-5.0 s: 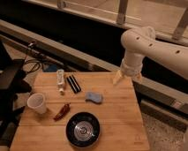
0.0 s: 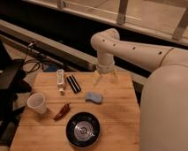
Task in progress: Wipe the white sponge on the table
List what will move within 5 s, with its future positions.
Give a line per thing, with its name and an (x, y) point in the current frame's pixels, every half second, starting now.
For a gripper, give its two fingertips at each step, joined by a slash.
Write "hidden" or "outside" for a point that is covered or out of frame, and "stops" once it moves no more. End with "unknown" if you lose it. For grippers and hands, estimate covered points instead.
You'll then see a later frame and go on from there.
robot's right gripper: (95, 87)/(113, 80) (92, 87)/(109, 79) (89, 87)/(105, 78) (86, 87)/(102, 78) (83, 86)/(98, 77) (80, 86)/(95, 77) (77, 87)/(91, 77) (78, 88)/(93, 79) (84, 92)/(99, 84) (83, 94)/(97, 85) (82, 94)/(96, 86)

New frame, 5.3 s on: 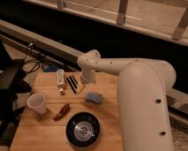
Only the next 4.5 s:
gray-white sponge: (94, 98) (95, 97) (95, 96) (96, 95) (96, 94) (96, 93) (97, 92) (97, 91) (98, 90) (98, 89)
robot's right gripper: (79, 94)/(93, 86) (82, 98)/(97, 90) (90, 104)/(104, 97) (92, 103)/(102, 98) (93, 101)/(101, 98) (97, 99)/(101, 97) (100, 97)/(104, 95) (101, 95)/(105, 93) (100, 94)/(104, 92) (100, 93)/(104, 91)

